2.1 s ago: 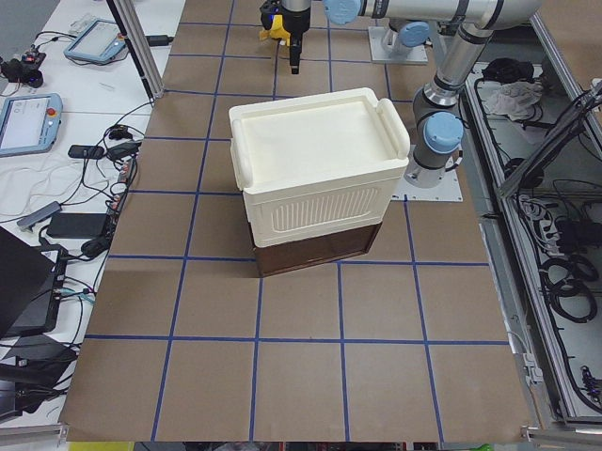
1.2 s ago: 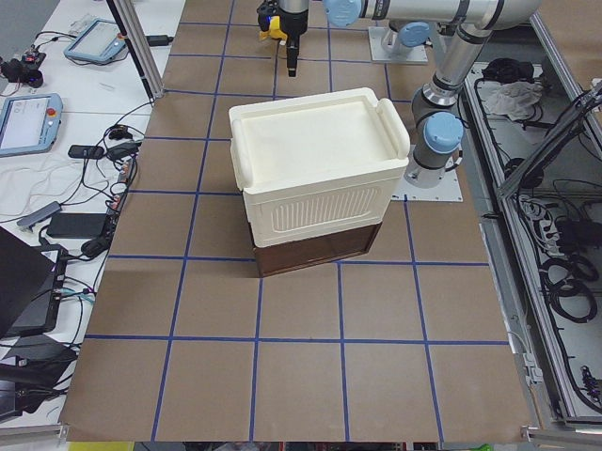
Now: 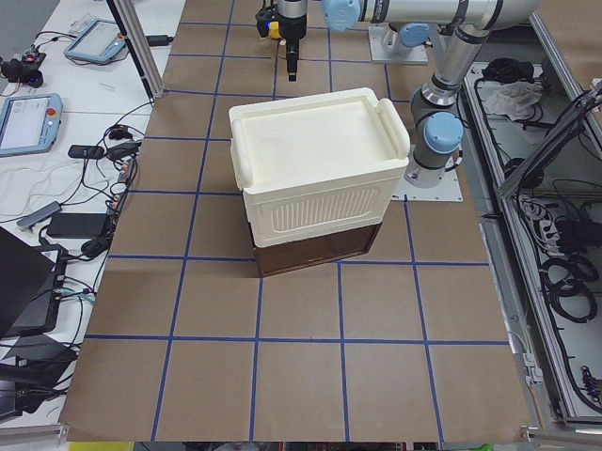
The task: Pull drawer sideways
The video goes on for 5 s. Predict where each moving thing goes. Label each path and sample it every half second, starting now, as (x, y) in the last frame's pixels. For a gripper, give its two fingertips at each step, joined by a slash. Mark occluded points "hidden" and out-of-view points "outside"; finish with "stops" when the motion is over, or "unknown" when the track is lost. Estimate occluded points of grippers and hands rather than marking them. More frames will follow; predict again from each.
black robot gripper: (293, 81)/(293, 77) (288, 92)/(287, 88) (283, 103)/(282, 98) (278, 115)/(277, 110) (272, 130)/(271, 125) (270, 140)/(269, 136) (271, 146)/(270, 142) (271, 153)/(270, 148) (272, 157)/(271, 152) stops

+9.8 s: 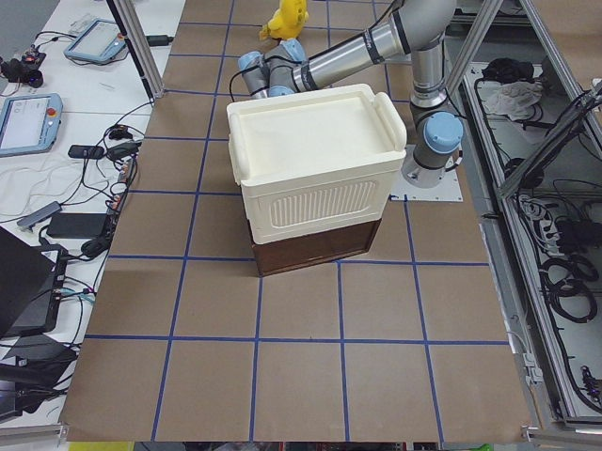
black robot gripper: (276, 156)/(275, 151) (276, 154)/(275, 149) (276, 152)/(275, 148) (276, 150)/(275, 146) (276, 149)/(275, 145) (276, 147)/(275, 142) (276, 144)/(275, 140) (276, 142)/(275, 137) (276, 139)/(275, 134) (276, 135)/(275, 131) (277, 133)/(276, 128)

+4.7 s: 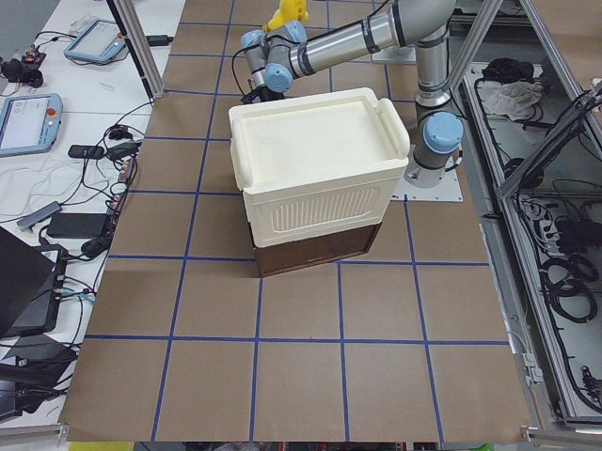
black robot gripper: (277, 134)/(276, 130) (277, 132)/(276, 127) (277, 129)/(276, 125) (277, 127)/(276, 122) (277, 124)/(276, 120) (277, 122)/(276, 117) (276, 120)/(275, 115) (276, 118)/(275, 114) (277, 113)/(276, 108) (277, 103)/(276, 98) (273, 89)/(273, 85)

